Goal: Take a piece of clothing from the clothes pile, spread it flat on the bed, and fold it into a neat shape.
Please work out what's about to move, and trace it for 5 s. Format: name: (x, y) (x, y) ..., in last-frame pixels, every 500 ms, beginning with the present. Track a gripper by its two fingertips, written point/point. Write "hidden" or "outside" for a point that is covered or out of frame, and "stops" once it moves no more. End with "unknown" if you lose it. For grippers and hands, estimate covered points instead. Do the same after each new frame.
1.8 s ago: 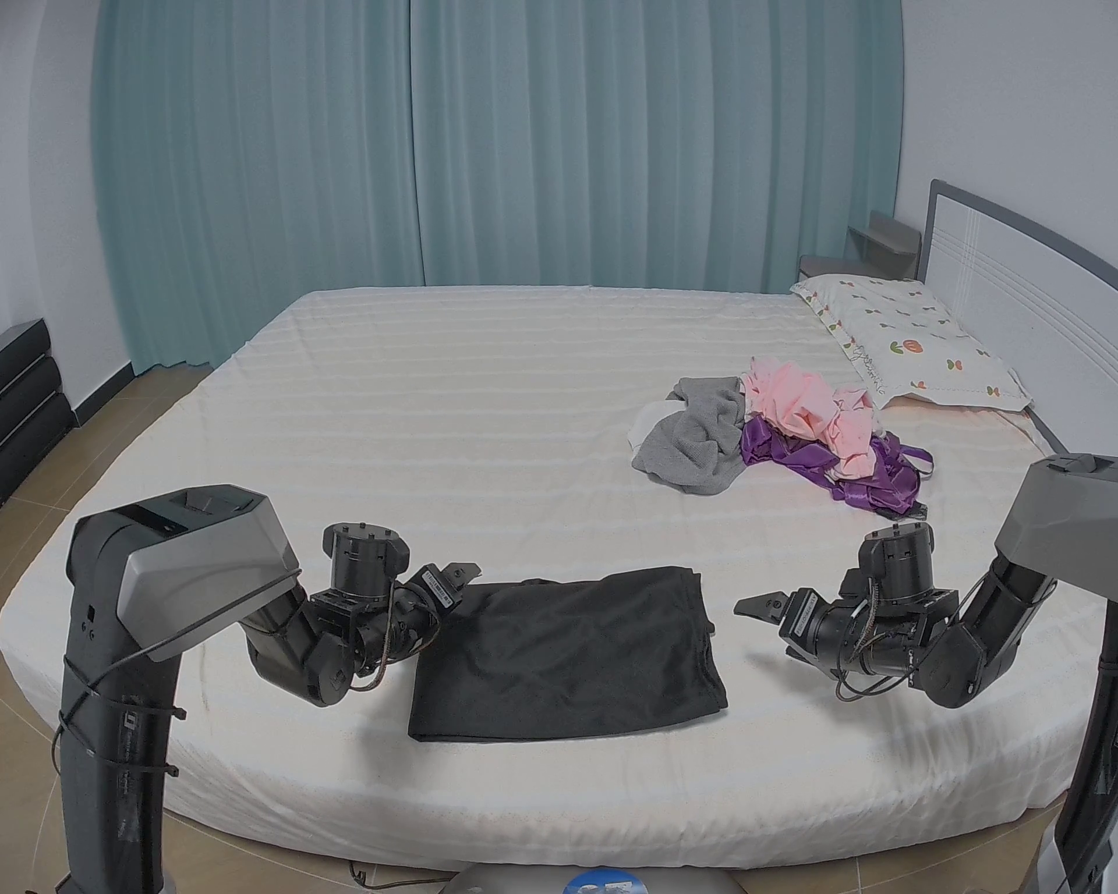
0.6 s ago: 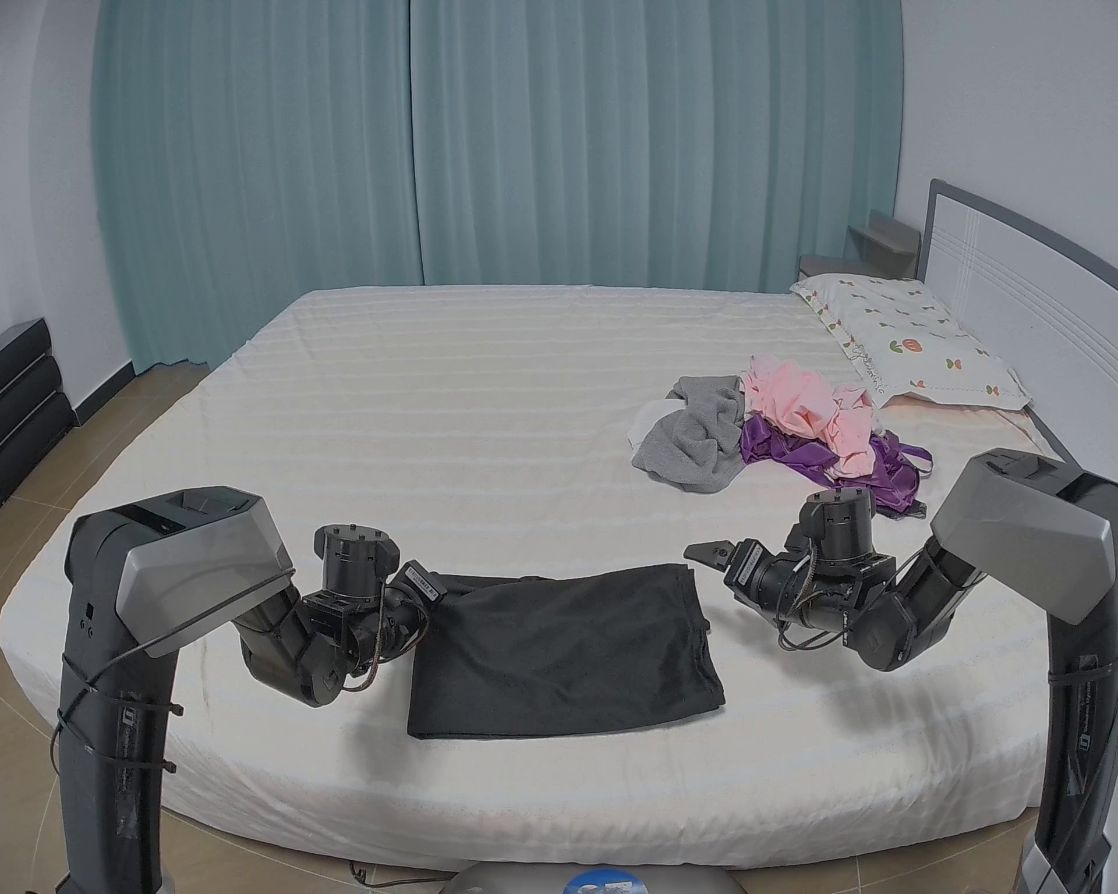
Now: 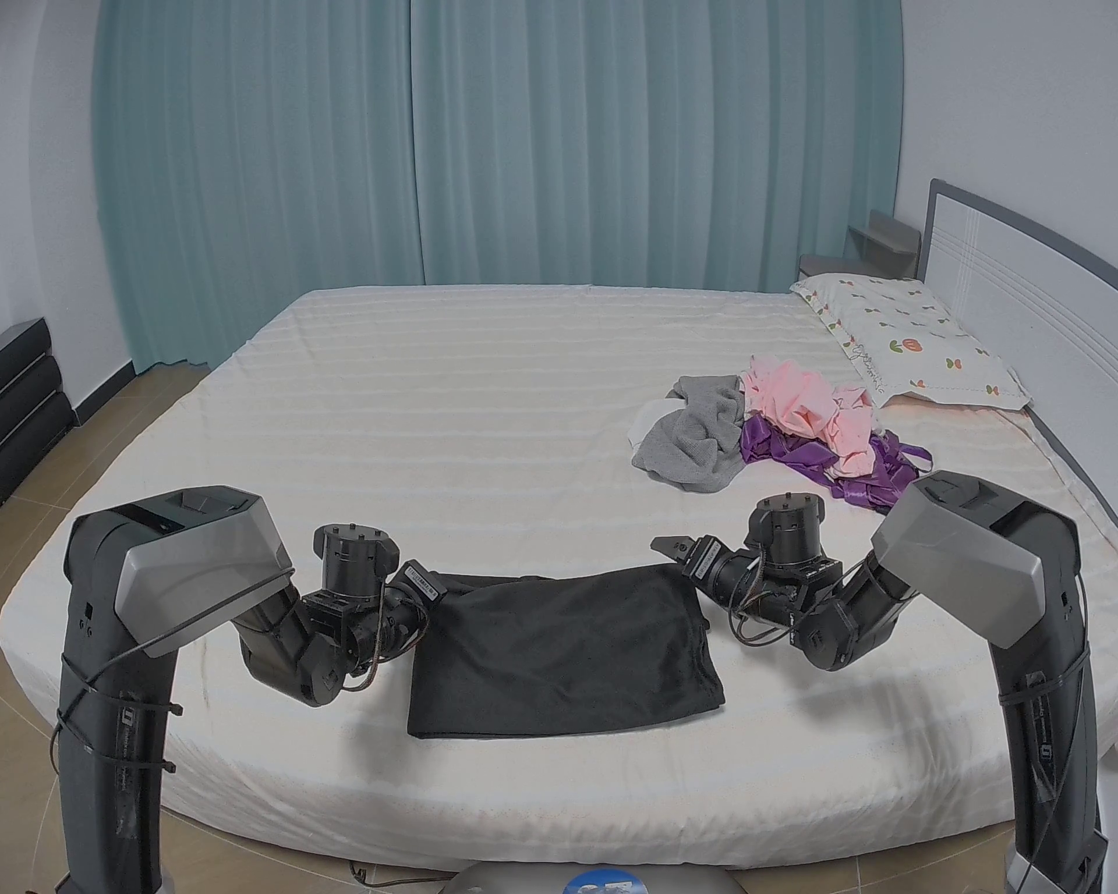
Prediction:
robot's left gripper: (429, 591)/(432, 588) (430, 590)/(432, 587) (430, 587)/(433, 584) (405, 611)/(445, 555) (379, 614)/(415, 555) stops
robot's right gripper: (658, 545)/(706, 584) (691, 552)/(693, 554) (700, 559)/(702, 562) (685, 561)/(730, 601) (697, 633)/(744, 657) (717, 666)/(720, 667) (722, 678)/(728, 680) (680, 592)/(732, 622) (667, 549)/(711, 585) (690, 555)/(692, 557) (704, 561)/(707, 563)

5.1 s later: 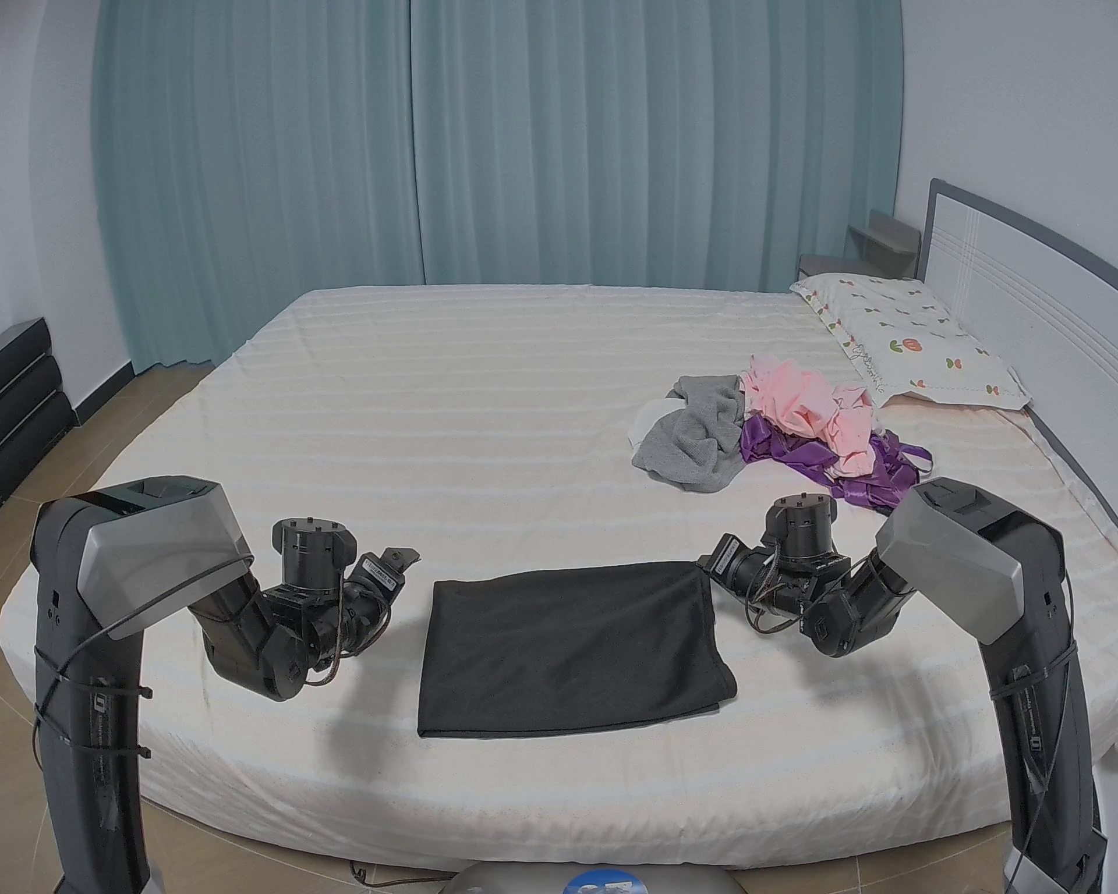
folded black garment: (573, 650) (573, 650) (573, 650) (574, 649) (574, 647) (573, 646) (573, 648) (573, 648) (571, 629) (571, 623) (529, 629)
robot's left gripper: (377, 614)/(414, 555) (412, 606)/(456, 553) (429, 605)/(477, 556) (426, 598)/(472, 549) (441, 577)/(443, 574) (433, 574)/(435, 571) (408, 609)/(454, 561) (386, 664)/(431, 609) (379, 674)/(424, 617) (385, 651)/(428, 593) (389, 628)/(436, 574)
robot's right gripper: (704, 561)/(706, 563) (677, 547)/(723, 584) (692, 563)/(695, 566) (700, 559)/(703, 562) (702, 561)/(704, 563) (702, 564)/(704, 566) (689, 542)/(729, 590) (735, 591)/(771, 645) (744, 596)/(776, 655) (736, 593)/(769, 652) (730, 601)/(763, 659)

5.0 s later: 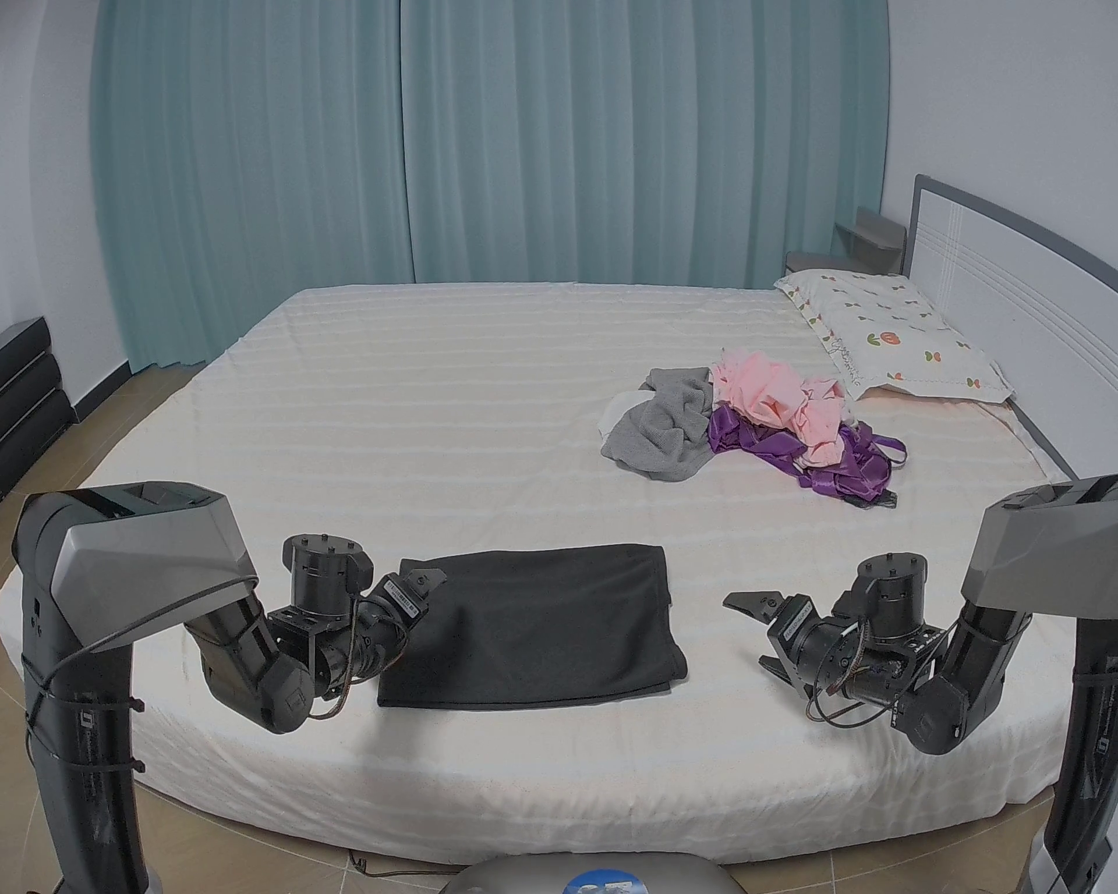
folded black garment: (529, 629) (528, 632) (528, 632) (527, 632) (525, 632) (523, 632) (518, 632) (510, 632) (504, 636) stops
robot's left gripper: (389, 628)/(436, 574) (379, 620)/(428, 573) (402, 617)/(413, 608) (403, 614)/(407, 611) (401, 614)/(405, 611) (391, 607)/(395, 603) (383, 599)/(386, 596) (377, 595)/(381, 591) (375, 593)/(378, 589) (357, 617)/(399, 569) (341, 612)/(376, 555)
robot's right gripper: (730, 601)/(763, 659) (721, 618)/(756, 674) (718, 623)/(754, 677) (718, 623)/(754, 677) (716, 623)/(752, 678) (716, 623)/(752, 678) (716, 623)/(752, 678) (716, 622)/(752, 677) (715, 623)/(751, 678) (715, 623)/(751, 677) (720, 616)/(754, 673)

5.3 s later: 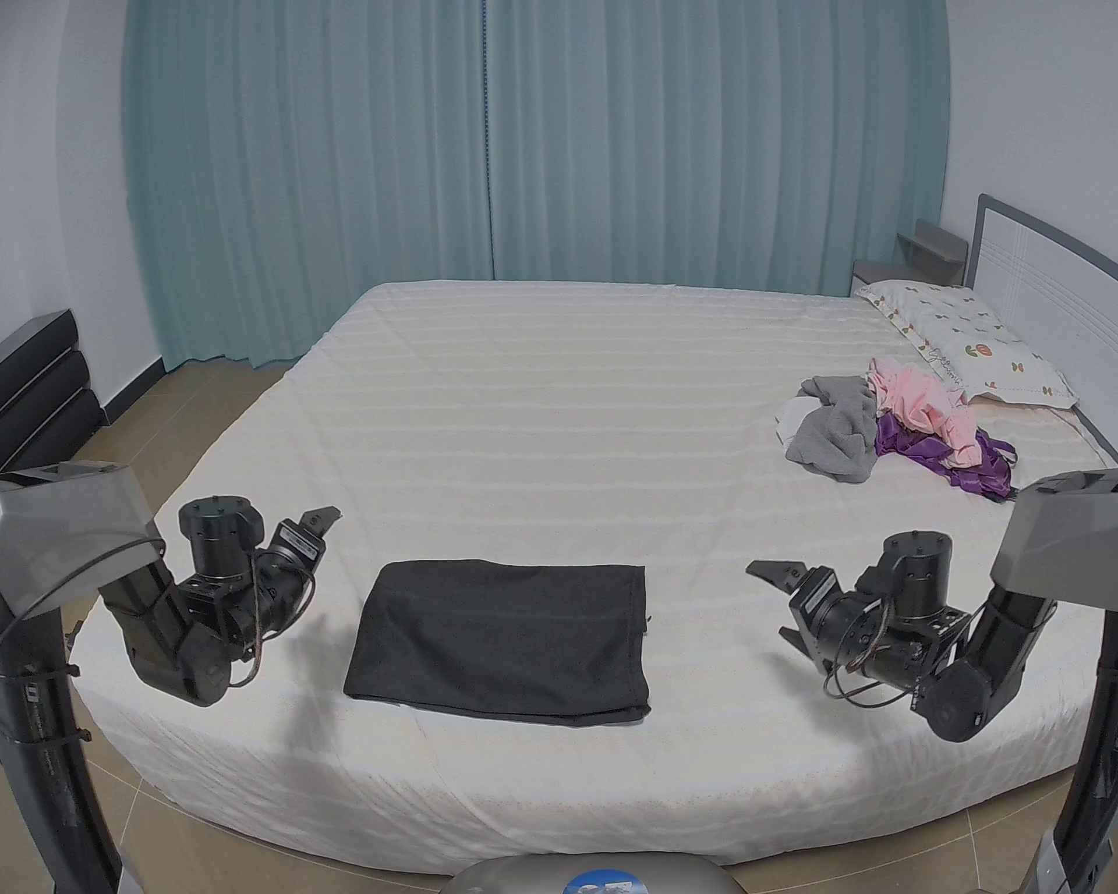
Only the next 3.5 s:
robot's left gripper: (304, 576)/(335, 512) (212, 485)/(236, 407) (64, 462)/(85, 387) outside outside outside (12, 710)/(90, 752) (65, 740)/(146, 803)
robot's right gripper: (753, 569)/(783, 631) (883, 470)/(917, 524) (1016, 566)/(1047, 568) (1080, 694)/outside outside outside (1057, 750)/outside (1031, 772)/(1093, 726)

